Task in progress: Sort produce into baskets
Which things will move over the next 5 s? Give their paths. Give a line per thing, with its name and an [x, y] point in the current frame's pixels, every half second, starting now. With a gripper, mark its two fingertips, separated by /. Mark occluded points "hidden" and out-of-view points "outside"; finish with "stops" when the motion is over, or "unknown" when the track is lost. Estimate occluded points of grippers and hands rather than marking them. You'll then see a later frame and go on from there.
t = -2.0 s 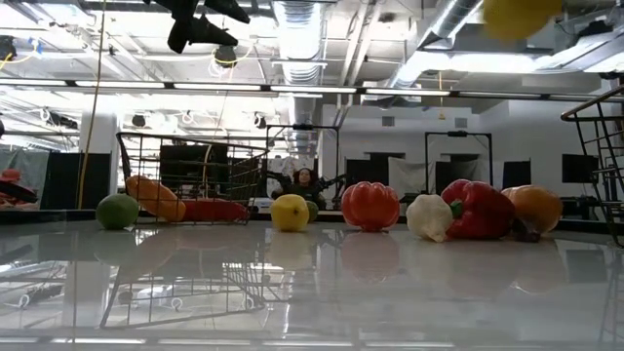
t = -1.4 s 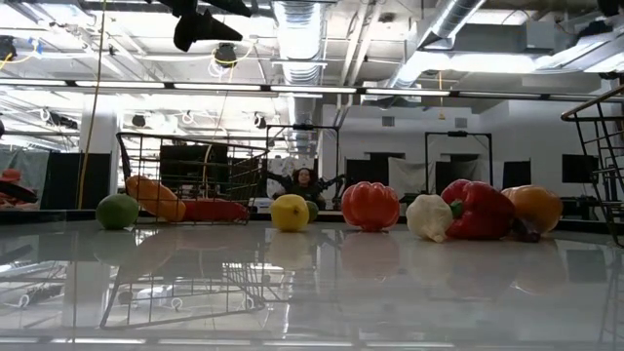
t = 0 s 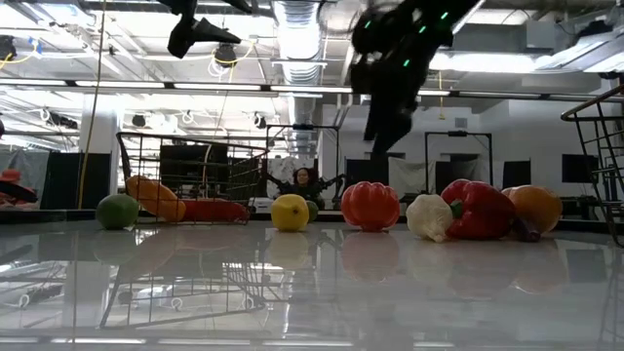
ribbed red tomato: [371, 206] [371, 206] [376, 206] [393, 202] [376, 152] [325, 102] [261, 85] [228, 122] [209, 178] [201, 199] [201, 199]
robot's left gripper: [242, 40]/[252, 14] [241, 43]/[252, 16] [239, 46]/[250, 20] [236, 49]/[246, 23] [237, 47]/[247, 24] [238, 45]/[248, 21] outside outside outside [231, 9]/outside [227, 15]/outside
robot's right gripper: [365, 143]/[373, 160] [363, 178]/[364, 187] [365, 213]/[359, 210] [380, 217]/[378, 216] [370, 160]/[371, 169] [297, 81]/[312, 109] [232, 55]/[247, 89] [202, 71]/[222, 102] [216, 73]/[238, 101] [274, 126]/[296, 139] [293, 174]/[314, 181]

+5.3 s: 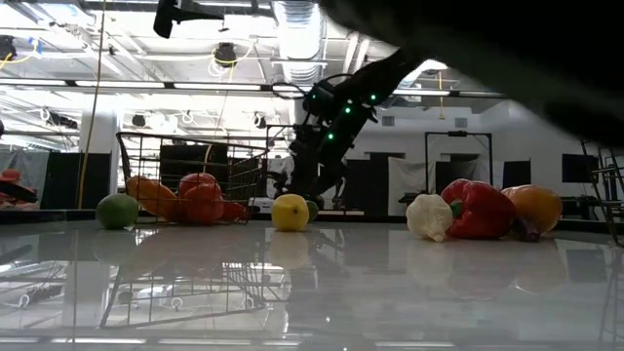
green lime: [307, 212] [306, 212] [305, 211] [329, 160] hidden hidden hidden hidden hidden hidden hidden
red bell pepper: [477, 210] [477, 210] [477, 210] [477, 210] [477, 210] [477, 210] [477, 210] [476, 210] [473, 210] [467, 203] [375, 149]
robot's left gripper: [225, 17]/outside [225, 18]/outside [224, 20]/outside [224, 24]/outside [220, 34]/[231, 12] [219, 33]/[230, 14] [219, 34]/[230, 16] [218, 37]/[229, 18] [213, 48]/[225, 27] [211, 51]/[222, 30] [215, 44]/[226, 22]
robot's right gripper: [288, 191]/[309, 197] [290, 208]/[309, 211] [295, 209]/[309, 211] [323, 152]/[332, 162] [435, 38]/[435, 70] outside outside [530, 68]/[514, 107] [502, 185]/[463, 194] [477, 200]/[444, 205] [381, 142]/[372, 151]

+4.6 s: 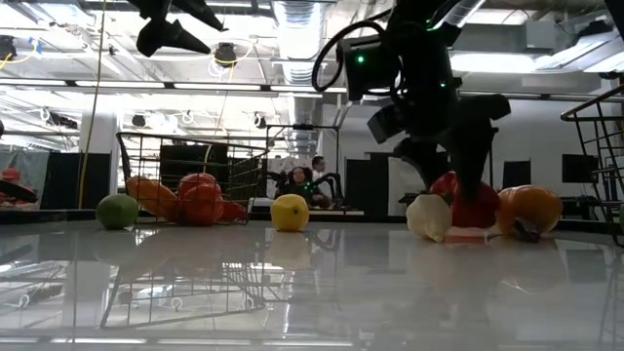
red bell pepper: [465, 201] [352, 137] [240, 86] [222, 186] [197, 197] [190, 198] stops
robot's left gripper: [211, 51]/[222, 30] [220, 28]/[229, 2] outside outside [213, 20]/outside [215, 14]/outside [215, 14]/outside [215, 14]/outside [214, 18]/outside [211, 31]/[223, 10] [217, 30]/[228, 8]
robot's right gripper: [473, 197]/[444, 202] [342, 121]/[342, 132] [228, 64]/[247, 85] [229, 83]/[252, 104] [288, 138]/[308, 155] [272, 181]/[299, 195] [279, 208]/[300, 214] [300, 180]/[313, 188] [442, 36]/[441, 73] outside outside

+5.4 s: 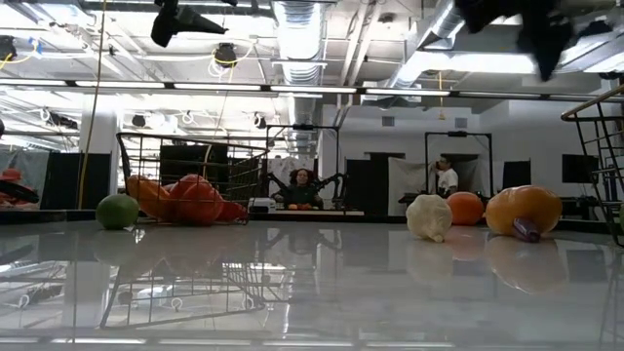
small orange pumpkin: [525, 211] [525, 211] [525, 211] [516, 211] [505, 202] [431, 144] [320, 82] [263, 94] [233, 155] [227, 192] [227, 192]
robot's left gripper: [227, 32]/[237, 7] [228, 29]/[239, 1] outside outside outside outside outside outside outside outside outside
robot's right gripper: [531, 54]/[545, 84] [492, 149]/[512, 161] [517, 187]/[534, 196] [510, 199]/[523, 204] [500, 232]/[508, 232] [386, 139]/[399, 162] [289, 59]/[300, 97] [219, 58]/[238, 88] [227, 97]/[251, 122] [350, 114]/[350, 140] [446, 167]/[415, 185]

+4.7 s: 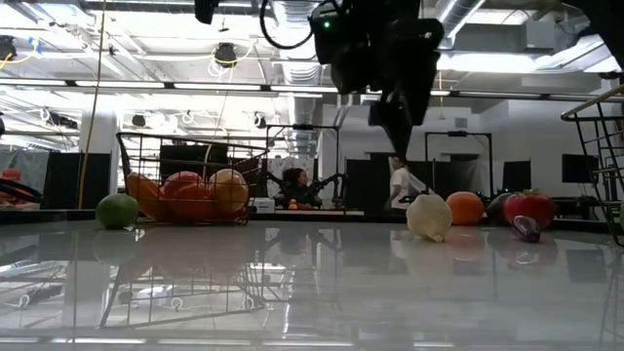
white garlic bulb: [429, 217] [429, 217] [407, 200] [379, 179] [311, 130] [228, 109] [212, 158] [197, 161] stops
robot's left gripper: outside outside outside [261, 1]/outside outside outside outside outside outside stops
robot's right gripper: [422, 125]/[406, 155] [451, 192]/[413, 201] [438, 218]/[406, 220] [421, 206]/[402, 209] [307, 124]/[306, 130] [211, 81]/[222, 90] [233, 112]/[250, 124] [382, 142]/[370, 155] [497, 167]/[463, 181] [529, 185]/[499, 193] [560, 210]/[543, 210]

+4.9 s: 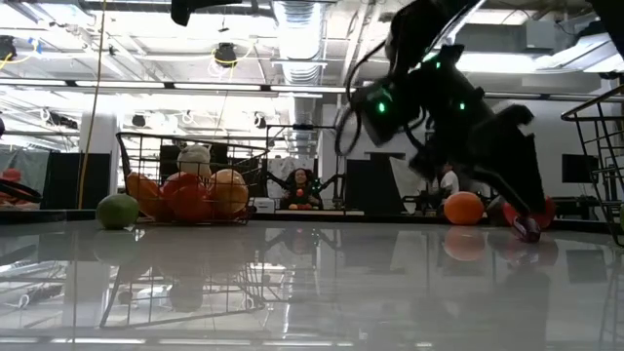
small purple eggplant: [526, 229] [526, 230] [514, 228] [522, 229] [522, 230] [521, 230] [513, 228] [514, 228] [500, 219] [388, 160] [238, 72]
robot's left gripper: [243, 0]/outside outside outside outside outside outside outside outside outside outside outside
robot's right gripper: [549, 208]/[534, 209] [528, 228]/[515, 226] [506, 233]/[494, 229] [539, 221]/[512, 221] [550, 216]/[523, 218] [548, 234]/[517, 231] [513, 240]/[484, 236] [505, 239]/[490, 238] [500, 231]/[493, 232] [347, 153]/[347, 156] [232, 57]/[236, 60]

